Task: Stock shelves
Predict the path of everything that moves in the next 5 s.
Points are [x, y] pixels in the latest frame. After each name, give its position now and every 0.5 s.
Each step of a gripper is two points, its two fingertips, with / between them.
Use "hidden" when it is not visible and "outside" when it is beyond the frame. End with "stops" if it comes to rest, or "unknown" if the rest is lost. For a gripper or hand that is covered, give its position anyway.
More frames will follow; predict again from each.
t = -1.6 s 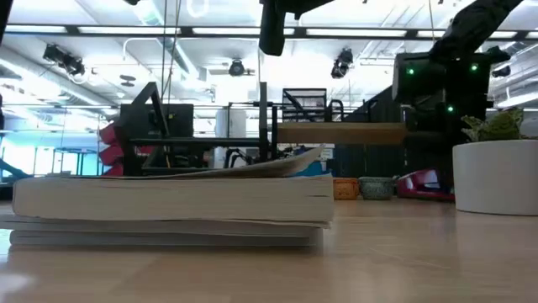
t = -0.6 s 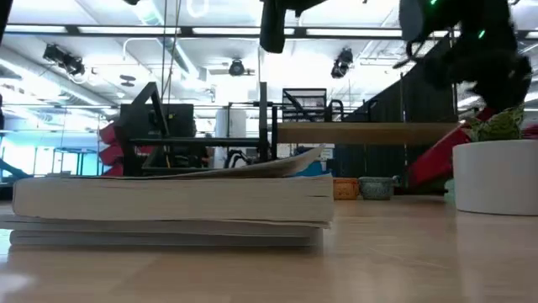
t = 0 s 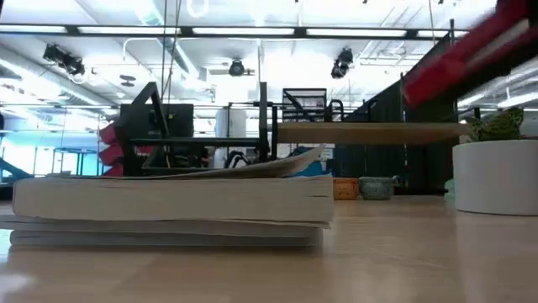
red stapler: [486, 52] [314, 101] [141, 150] [40, 180] [46, 181] stops
right gripper: [525, 38]/[536, 21] [346, 98]/[368, 87] [167, 158]/[198, 152] [107, 165]/[137, 161] [227, 93]/[237, 84] [387, 102]/[403, 104] [465, 149]/[498, 149] [461, 168]/[500, 168] [461, 183]/[497, 183] [461, 192]/[491, 191] [463, 193]/[486, 191]

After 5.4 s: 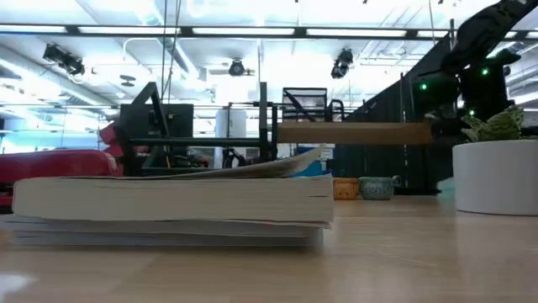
mint green stapler: [465, 189] [438, 139] [409, 76] hidden hidden hidden hidden hidden hidden hidden hidden
right gripper: [464, 191]/[483, 189] [453, 137]/[470, 134] [435, 74]/[452, 71] outside outside outside [395, 129]/[405, 123] [386, 180]/[416, 182] [374, 196]/[405, 190] [362, 192]/[397, 189] [367, 195]/[395, 191]

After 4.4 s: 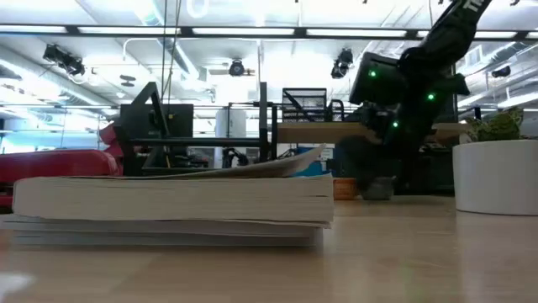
small grey pot: [377, 188] [372, 188] [367, 188] [364, 188] [364, 187] [363, 187] [358, 187] [355, 187] [352, 187] hidden hidden
small orange pot: [344, 189] [341, 189] [339, 189] [336, 189] [333, 189] [329, 189] [329, 189] hidden hidden hidden hidden
right gripper: [361, 191]/[397, 189] [366, 194]/[395, 191] [370, 197]/[394, 193] [359, 199]/[388, 193] [353, 194]/[383, 190] [350, 191]/[379, 187] [348, 195]/[372, 191] [336, 196]/[363, 193] [329, 196]/[357, 194] [326, 197]/[350, 194] [328, 198]/[349, 196]

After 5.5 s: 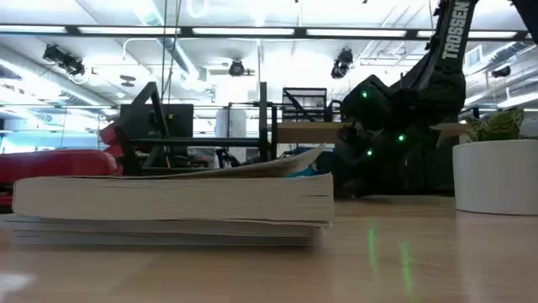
left gripper: outside outside outside outside outside outside outside outside [261, 17]/[277, 23] [237, 165]/[266, 175] [248, 194]/[284, 199]
right gripper: [323, 195]/[345, 194] [318, 195]/[338, 194] [314, 194]/[331, 193] [313, 191]/[330, 191] [331, 159]/[355, 158] outside outside outside outside outside outside

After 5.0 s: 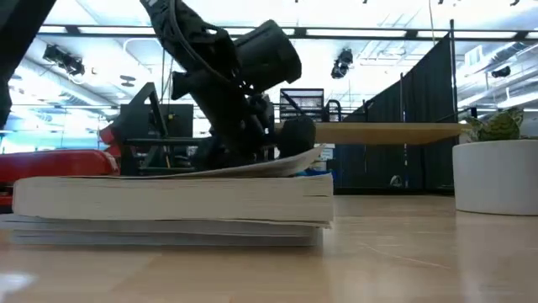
blue tape dispenser: [281, 183] hidden hidden hidden [297, 181] [303, 181] [303, 181] [302, 181] [301, 182] [300, 181] [312, 154]
left gripper: [248, 194]/[284, 199] [260, 193]/[293, 198] [270, 190]/[301, 195] [281, 187]/[306, 193] [289, 190]/[310, 198] [283, 174]/[308, 181] [264, 119]/[298, 124] [247, 59]/[286, 64] [248, 62]/[286, 67] [250, 60]/[288, 64] [255, 46]/[295, 46]
right gripper: outside outside outside outside outside outside [360, 123]/[387, 132] [313, 154]/[346, 166] [300, 175]/[339, 189] [297, 183]/[329, 195] [324, 154]/[350, 163]

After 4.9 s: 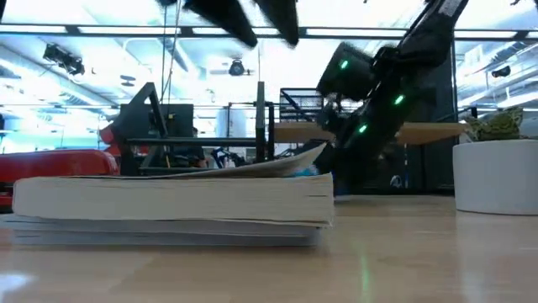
blue tape dispenser: [304, 178] [345, 56] [129, 87] [2, 134] [4, 178] stops
succulent in white pot: [503, 165] [503, 165] [503, 165] [503, 165] [503, 165] [503, 165] [503, 165] [503, 165] [490, 156] [475, 158] [512, 163]
right gripper: [308, 177]/[335, 187] [389, 61]/[414, 66] [151, 99]/[179, 98] [13, 136]/[46, 139] [0, 99]/[50, 121] [308, 16]/[335, 24] [420, 34]/[427, 41] [360, 90]/[374, 105] [307, 175]/[330, 187] [308, 183]/[330, 192] [349, 120]/[372, 135]

